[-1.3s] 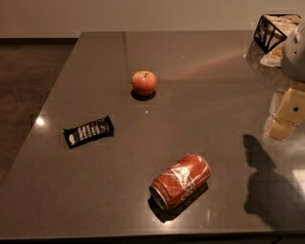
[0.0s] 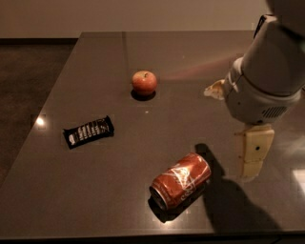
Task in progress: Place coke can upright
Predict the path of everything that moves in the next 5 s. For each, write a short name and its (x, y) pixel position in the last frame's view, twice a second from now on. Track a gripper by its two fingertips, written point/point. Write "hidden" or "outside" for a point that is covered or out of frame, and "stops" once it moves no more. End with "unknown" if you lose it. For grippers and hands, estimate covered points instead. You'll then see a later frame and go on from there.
red coke can: (180, 181) (180, 181) (180, 181) (180, 181) (180, 181) (180, 182) (179, 171) (178, 154) (178, 142) (176, 135) (174, 131)
robot gripper: (205, 93)/(247, 180) (183, 118)/(236, 205) (162, 139)/(223, 224) (151, 147)/(213, 230) (150, 160)/(200, 224) (155, 174)/(184, 214) (156, 166)/(176, 197) (156, 145)/(172, 176) (156, 130)/(169, 161) (159, 118)/(165, 150) (160, 113)/(162, 143)

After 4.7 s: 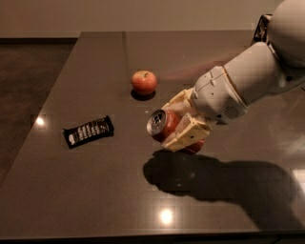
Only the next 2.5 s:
red coke can: (175, 132) (173, 130) (171, 129) (169, 128) stops
robot gripper: (160, 114)/(163, 146) (160, 112)/(161, 142) (161, 110)/(158, 138) (162, 109)/(156, 135) stops

